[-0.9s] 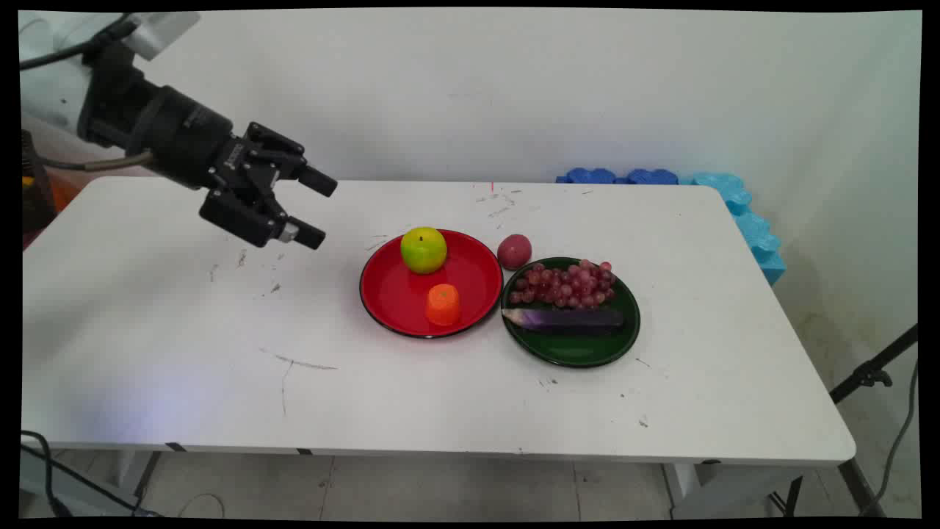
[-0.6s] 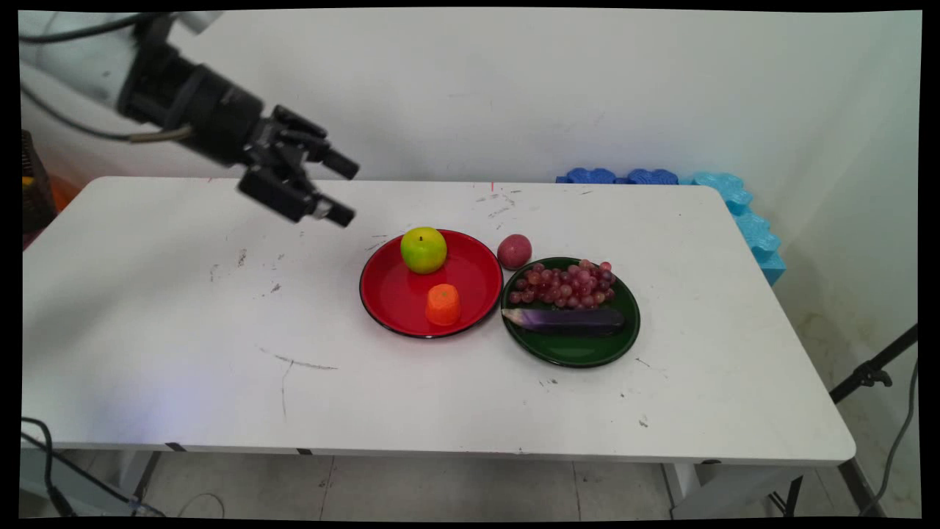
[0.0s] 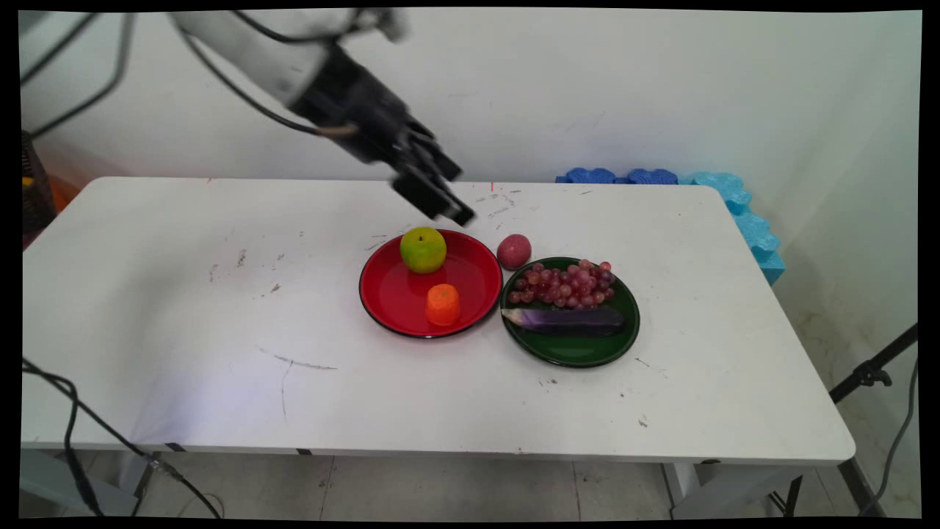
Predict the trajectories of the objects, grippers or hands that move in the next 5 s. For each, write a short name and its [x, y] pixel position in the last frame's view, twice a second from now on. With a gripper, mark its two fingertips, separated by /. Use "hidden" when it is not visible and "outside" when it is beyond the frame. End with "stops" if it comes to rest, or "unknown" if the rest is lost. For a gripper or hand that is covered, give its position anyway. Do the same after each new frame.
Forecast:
purple eggplant: [566, 319] [566, 319] [566, 319] [566, 319] [569, 322] [581, 317] [583, 290] [554, 314] [524, 358] [501, 389] [493, 406]
black two-finger gripper: [468, 220]/[458, 175] [533, 269]/[521, 225] [567, 320]/[555, 276] [577, 342]/[565, 297] [582, 351]/[572, 309] [586, 330]/[582, 308] [586, 307]/[583, 281] [554, 334]/[556, 303] [520, 379]/[524, 347] [497, 412]/[501, 379] [490, 430]/[497, 386]

